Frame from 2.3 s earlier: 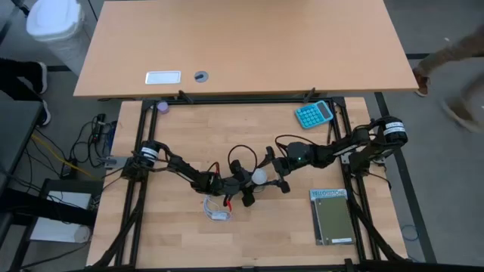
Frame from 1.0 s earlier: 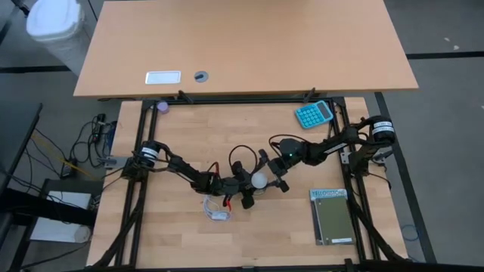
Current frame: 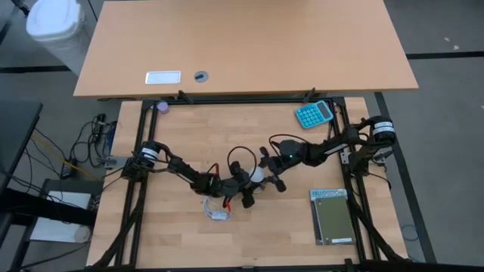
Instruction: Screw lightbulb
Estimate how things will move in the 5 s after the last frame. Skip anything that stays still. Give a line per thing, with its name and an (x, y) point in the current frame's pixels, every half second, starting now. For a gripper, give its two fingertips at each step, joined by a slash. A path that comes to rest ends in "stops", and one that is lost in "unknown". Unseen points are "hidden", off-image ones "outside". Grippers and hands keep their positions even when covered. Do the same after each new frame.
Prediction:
robot's right gripper: (255, 184)/(251, 175) (252, 180)/(250, 172) (249, 178)/(250, 169) (248, 177)/(249, 169) (249, 184)/(249, 168) (253, 186)/(249, 170) (253, 180)/(248, 166) (251, 180)/(247, 165) (254, 180)/(249, 166) stops

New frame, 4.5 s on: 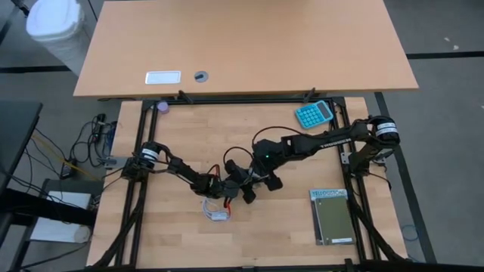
white bulb socket: (253, 182) (253, 182) (253, 182) (253, 182) (256, 182) (261, 182) hidden hidden hidden hidden (279, 176)
robot's left gripper: (253, 171)/(258, 179) (253, 171)/(258, 179) (253, 171)/(258, 179) (253, 171)/(258, 179) (254, 171)/(259, 179) (263, 171)/(267, 179) (276, 171)/(279, 180) (279, 172)/(282, 181) (278, 171)/(281, 180) stops
robot's right gripper: (256, 181)/(250, 167) (258, 179)/(251, 165) (257, 179)/(249, 165) (257, 176)/(250, 165) (258, 177)/(251, 166) (265, 179)/(258, 168) (275, 180)/(269, 168) (277, 181)/(274, 169) (275, 182)/(275, 170) (274, 181)/(278, 169) (273, 180)/(281, 170)

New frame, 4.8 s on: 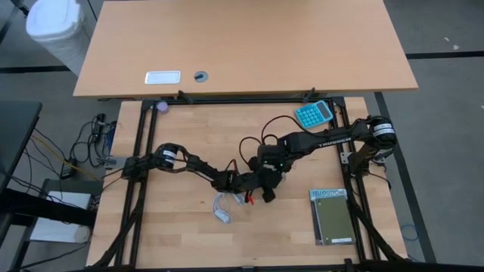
robot's right gripper: (273, 179)/(280, 169) (270, 182)/(276, 169) (269, 181)/(272, 164) (270, 181)/(270, 163) (271, 180)/(271, 163) (273, 179)/(269, 161) (281, 177)/(268, 163) (284, 175)/(267, 167) stops

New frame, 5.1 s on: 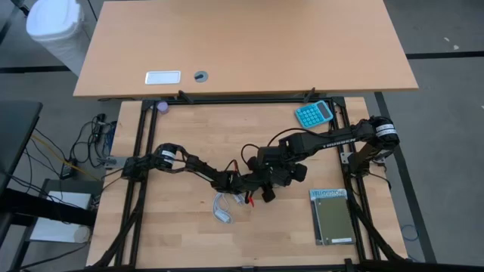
robot's right gripper: (282, 177)/(267, 170) (282, 177)/(268, 171) (282, 176)/(268, 170) (280, 175)/(268, 170) (280, 176)/(268, 170) (278, 177)/(268, 168) (275, 178)/(269, 166) (273, 179)/(271, 166) stops

